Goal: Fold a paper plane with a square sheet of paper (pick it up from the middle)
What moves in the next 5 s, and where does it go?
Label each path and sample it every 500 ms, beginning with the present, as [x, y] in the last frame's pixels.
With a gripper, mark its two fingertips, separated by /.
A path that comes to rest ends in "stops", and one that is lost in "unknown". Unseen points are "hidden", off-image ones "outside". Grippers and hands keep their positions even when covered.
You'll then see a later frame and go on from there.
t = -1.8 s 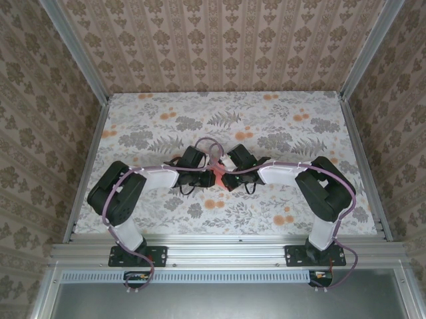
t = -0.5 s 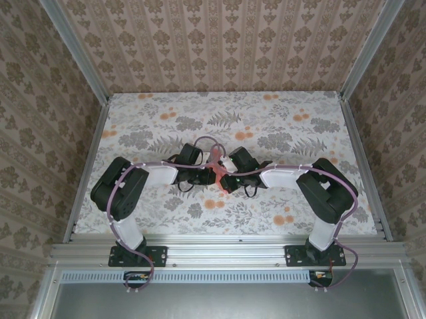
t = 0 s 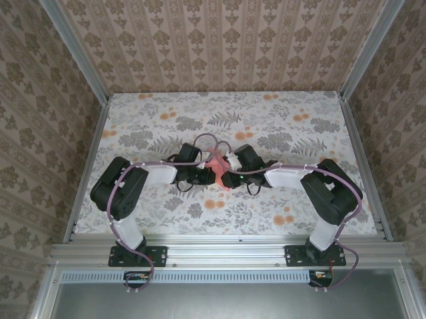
robot's left gripper: [214, 179]/[215, 180] [210, 175]/[214, 175] [212, 176]/[215, 175] [213, 174]/[216, 174] [214, 174]/[216, 174] [215, 174]/[216, 174] stops
robot's right gripper: [223, 180]/[226, 179] [219, 176]/[223, 175] [220, 174]/[224, 173] [223, 173]/[227, 173] [226, 169]/[232, 168] [226, 172]/[228, 172] [225, 169]/[227, 169] [222, 171]/[223, 171] stops

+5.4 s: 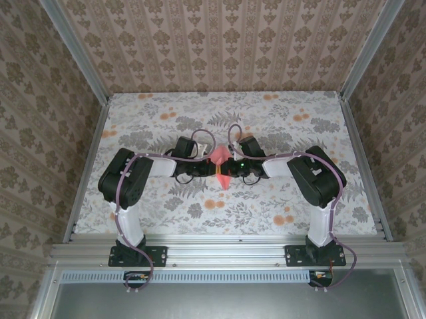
pink folded paper: [220, 164] [220, 163] [218, 164] [218, 165] [218, 165] [218, 166] [218, 166] [217, 166] [217, 167] [214, 168] [208, 172]
robot's right gripper: [219, 172]/[219, 172] [217, 170]/[218, 170] [218, 172]/[218, 172] [217, 172]/[218, 172] [217, 172]/[217, 173] [216, 173]/[217, 173] [218, 172]/[222, 172] [219, 187]/[225, 185] [222, 189]/[226, 187] stops

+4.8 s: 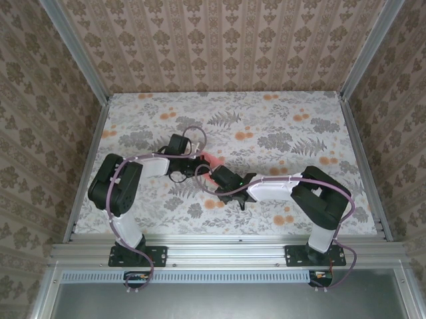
pink folded paper: [210, 169] [206, 175] stops
robot's left gripper: [211, 171]/[211, 170] [206, 180]/[206, 180] stops
robot's right gripper: [223, 190]/[225, 189] [222, 191]/[226, 188] [223, 189]/[228, 186] [218, 182]/[220, 182] [214, 180]/[215, 180] [213, 181]/[215, 182] [215, 180]/[216, 180] [212, 182]/[214, 182] [212, 185]/[213, 185] [214, 187]/[215, 187] [214, 189]/[215, 188]

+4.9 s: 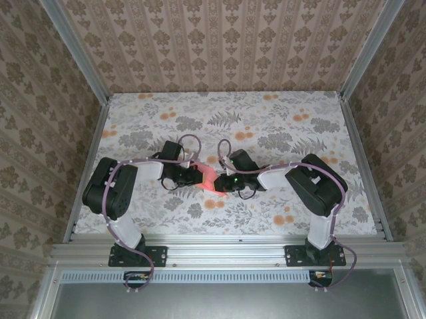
pink folded paper: [205, 177] [203, 178] [201, 179] [199, 180] [198, 180] [197, 181] [197, 181] stops
robot's left gripper: [203, 182]/[203, 182] [202, 182]/[202, 182] [199, 183]/[202, 182] [191, 175]/[196, 174] [189, 162]/[197, 161] [190, 171]/[199, 170] [194, 175]/[198, 175] [192, 179]/[193, 179] [190, 179]/[193, 178] [183, 168]/[189, 167] [194, 168]/[197, 167]

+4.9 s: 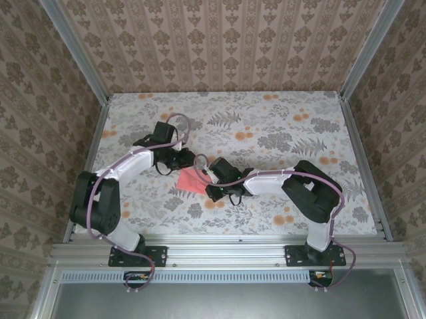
robot's left gripper: [192, 164]/[195, 163] [197, 180]/[199, 179] [195, 182]/[197, 181] [194, 182]/[197, 181] [194, 182]/[197, 182] [194, 182]/[197, 182] [194, 182]/[197, 182] [194, 182]/[197, 182] [195, 181]/[198, 181] [196, 170]/[199, 170] [203, 182]/[206, 182]
robot's right gripper: [208, 193]/[209, 192] [208, 192]/[209, 192] [208, 192]/[209, 192] [210, 194]/[212, 193] [211, 190]/[212, 189] [212, 192]/[212, 192] [212, 194]/[212, 194] [217, 198]/[217, 197] stops

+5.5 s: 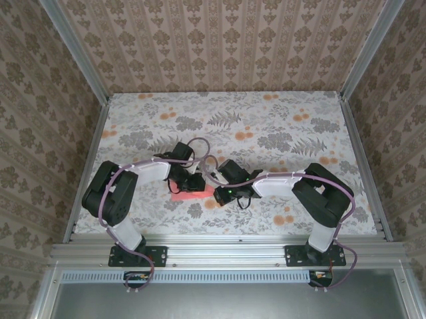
robot's left gripper: [201, 190]/[203, 190] [201, 191]/[203, 191] [201, 191]/[203, 191] [201, 190]/[203, 190] [194, 191]/[197, 191] [184, 190]/[187, 189] [182, 178]/[185, 177] [199, 184]/[202, 183] [192, 185]/[195, 183] [177, 182]/[180, 181] [165, 180]/[169, 177]
robot's right gripper: [217, 197]/[217, 197] [217, 190]/[218, 190] [207, 190]/[207, 190] [208, 192]/[209, 192] stops

